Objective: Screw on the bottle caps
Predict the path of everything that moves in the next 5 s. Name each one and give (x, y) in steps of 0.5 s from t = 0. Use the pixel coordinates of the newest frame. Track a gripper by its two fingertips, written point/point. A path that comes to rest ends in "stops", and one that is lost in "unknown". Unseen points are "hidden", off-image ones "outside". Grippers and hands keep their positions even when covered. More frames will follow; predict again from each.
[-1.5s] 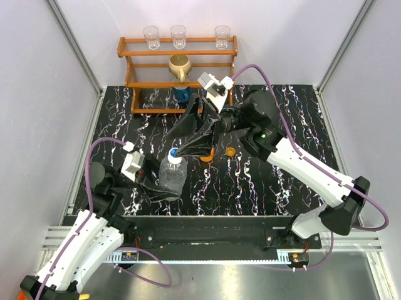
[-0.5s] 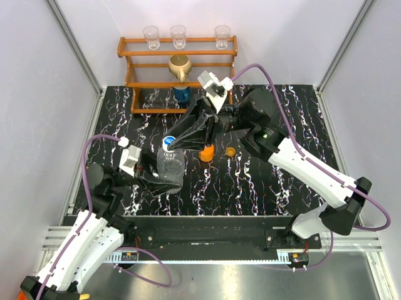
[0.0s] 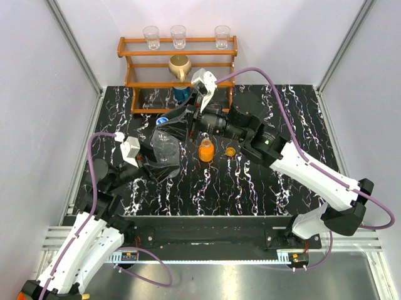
clear water bottle with blue cap: (166, 149) (159, 143) (153, 137) (157, 151) (165, 171) (168, 180) (169, 178) (168, 163) (164, 149) (163, 149) (166, 150)
left gripper: (179, 166)/(164, 151) (172, 160)/(156, 148) (165, 154)/(147, 145) (168, 170)/(152, 153) (174, 191)/(160, 166) (177, 200)/(164, 171) (178, 197)/(165, 170) (180, 182)/(167, 159) (177, 165)/(162, 151) stops
right gripper: (157, 127)/(160, 117) (155, 126)/(155, 114) (153, 125)/(150, 112) (156, 140)/(153, 121) (161, 159)/(158, 133) (164, 173)/(157, 149) (162, 164)/(159, 151) (158, 144)/(162, 131) (158, 134)/(170, 118) stops

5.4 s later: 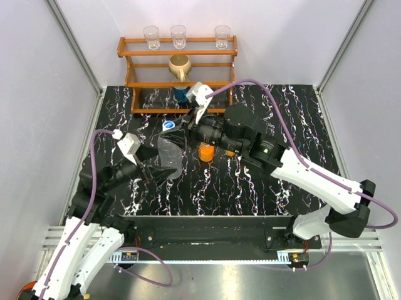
clear water bottle with blue cap: (170, 152) (156, 161) (140, 167) (127, 161) (127, 161) (127, 161) (127, 161) (127, 161) (127, 161) hidden (127, 161)
left gripper: (177, 169)/(160, 151) (152, 148)/(128, 131) (133, 131)/(102, 116) (135, 135)/(106, 121) (135, 138)/(106, 124) (134, 139)/(105, 126) (134, 141)/(106, 127) (164, 142)/(147, 127) (198, 150)/(189, 137) (229, 160)/(219, 155) (232, 148)/(223, 145)
right gripper: (160, 134)/(174, 122) (144, 147)/(151, 136) (127, 157)/(130, 147) (117, 154)/(120, 143) (117, 154)/(120, 143) (117, 154)/(120, 144) (117, 158)/(120, 146) (165, 158)/(178, 142) (226, 164)/(238, 143) (284, 177)/(280, 153) (283, 178)/(281, 155)

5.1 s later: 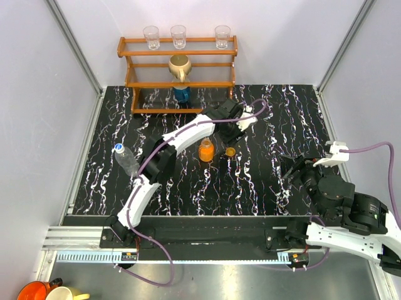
orange bottle cap: (231, 152) (231, 152) (231, 152) (231, 152) (231, 154) (227, 136) (215, 112) (213, 124) (215, 133) stops
left gripper: (233, 144)/(224, 142) (233, 147)/(225, 146) (233, 151)/(225, 151) (233, 151)/(225, 151) (232, 152)/(227, 152) (228, 134)/(225, 133) (215, 112)/(215, 108) (212, 123)/(213, 120) (213, 132)/(216, 129) stops
right gripper: (283, 179)/(281, 156) (281, 180)/(278, 156) (279, 180)/(276, 157) (276, 181)/(272, 157) (273, 182)/(268, 157) (258, 170)/(263, 145) (230, 150)/(253, 123) (211, 146)/(232, 118) (209, 143)/(228, 118) (208, 140)/(221, 121) (209, 140)/(219, 124)

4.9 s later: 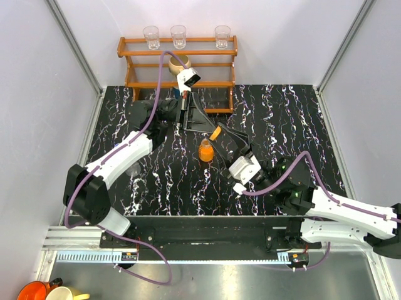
small orange bottle: (206, 151) (206, 151) (206, 151) (206, 151) (207, 151) (210, 152) (212, 155) (213, 171) stops
orange bottle cap: (216, 133) (222, 137) (236, 139) (236, 140) (240, 140) (244, 140) (247, 140) (246, 142) stops
left gripper: (213, 133)/(216, 129) (209, 123)/(217, 123) (202, 138)/(208, 135) (202, 152)/(211, 146) (204, 154)/(213, 149) (207, 154)/(217, 148) (212, 156)/(220, 150) (224, 176)/(221, 163) (223, 185)/(219, 167) (214, 183)/(211, 166) (205, 184)/(204, 166)
right gripper: (209, 139)/(219, 123) (214, 142)/(225, 128) (228, 145)/(238, 130) (228, 146)/(239, 132) (231, 146)/(243, 132) (235, 146)/(247, 132) (238, 146)/(250, 133) (237, 148)/(249, 134) stops

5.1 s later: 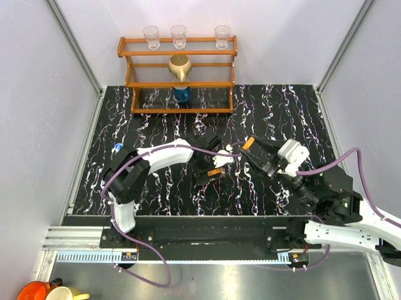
small orange bottle: (212, 173) (212, 173) (210, 173) (197, 171) (185, 169) (180, 174) (180, 184) (184, 185) stops
orange bottle cap: (248, 143) (248, 143) (246, 146) (236, 158) (226, 169) (215, 178) (204, 186) (206, 185) (204, 184) (205, 182) (207, 180)
left gripper: (202, 184)/(202, 166) (203, 184)/(202, 166) (201, 184)/(199, 166) (189, 184)/(187, 163) (177, 183)/(175, 161) (171, 188)/(170, 165) (169, 198)/(170, 174) (172, 197)/(174, 175) (174, 197)/(175, 175) stops
right gripper: (239, 149)/(251, 136) (239, 149)/(251, 136) (237, 151)/(249, 138) (228, 164)/(238, 150) (219, 177)/(228, 162) (211, 188)/(218, 171) (202, 196)/(209, 178) (202, 197)/(209, 178) (201, 196)/(208, 177) (202, 193)/(208, 175) (205, 189)/(209, 172)

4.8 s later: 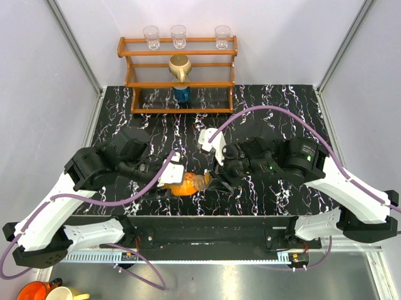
small orange bottle: (185, 184) (187, 183) (189, 182) (189, 182) (189, 182) (187, 183) (182, 186) (177, 187) (174, 181) (179, 166) hidden
orange bottle cap: (207, 179) (206, 180) (205, 180) (205, 179) (205, 179) (203, 180) (198, 182) (192, 182) (188, 175) (189, 162) hidden
left gripper: (175, 196)/(176, 174) (176, 195)/(177, 173) (178, 194)/(179, 172) (179, 194)/(179, 172) (179, 194)/(179, 172) (177, 195)/(177, 173) (173, 198)/(172, 176) (169, 199)/(168, 177) (166, 194)/(165, 171) (177, 180)/(174, 156) (190, 183)/(187, 162)
right gripper: (205, 189)/(209, 172) (205, 190)/(209, 172) (205, 190)/(209, 172) (204, 189)/(209, 171) (204, 188)/(208, 170) (202, 189)/(205, 170) (196, 190)/(202, 173) (191, 190)/(198, 173) (187, 185)/(195, 167) (190, 176)/(200, 156) (216, 181)/(218, 159)

